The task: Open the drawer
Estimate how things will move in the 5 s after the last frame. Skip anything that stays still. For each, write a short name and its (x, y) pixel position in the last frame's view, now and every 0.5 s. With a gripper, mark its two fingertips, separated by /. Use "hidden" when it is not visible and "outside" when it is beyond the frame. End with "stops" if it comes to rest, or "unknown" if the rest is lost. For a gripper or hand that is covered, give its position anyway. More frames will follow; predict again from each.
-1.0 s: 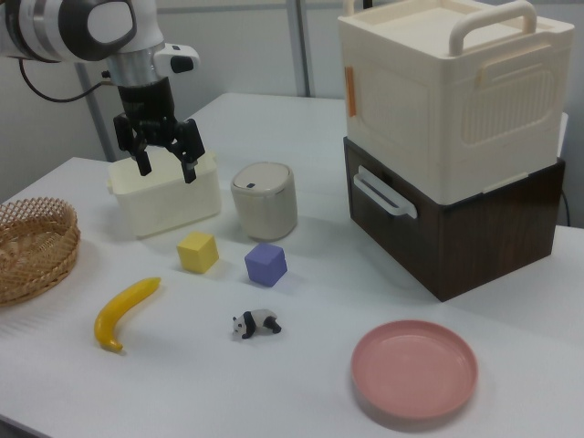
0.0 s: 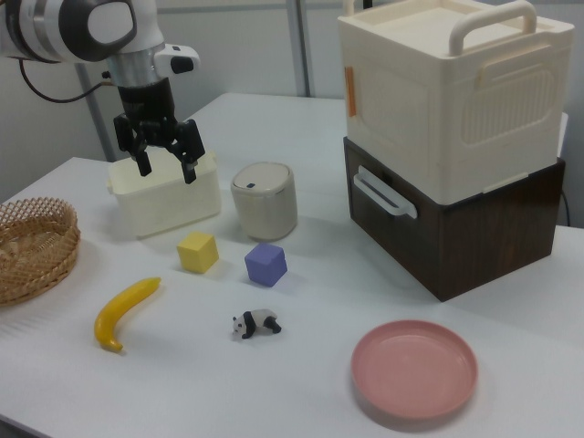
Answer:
gripper: (191, 182)/(150, 176) (191, 183)/(150, 177) (198, 182)/(148, 186) (219, 173)/(170, 185) (290, 178)/(247, 199) (347, 187)/(309, 214) (379, 198)/(349, 229) (395, 186)/(369, 220) (391, 190)/(371, 220) (386, 187)/(372, 209) (381, 196)/(376, 204)

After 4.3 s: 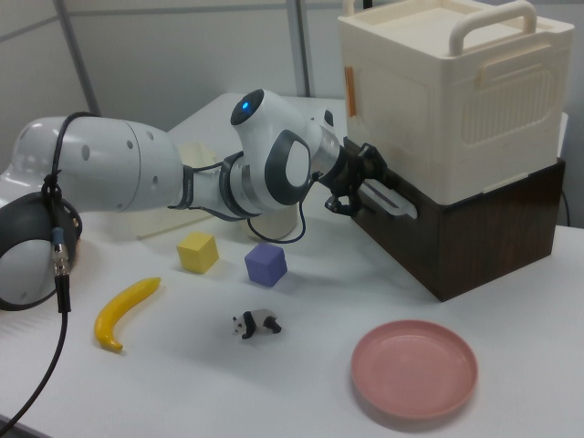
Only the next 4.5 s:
wooden drawer with white handle: (429, 186) (428, 187) (426, 187) (422, 189) (398, 196) (375, 204) (367, 207) stops
gripper: (388, 188)/(374, 210) (384, 189)/(373, 206) (381, 196)/(376, 203) (374, 198)/(369, 206) (337, 210)/(332, 218) (316, 215)/(311, 222) (308, 202)/(291, 225) (273, 188)/(240, 212) (237, 176)/(195, 188) (200, 178)/(158, 176)

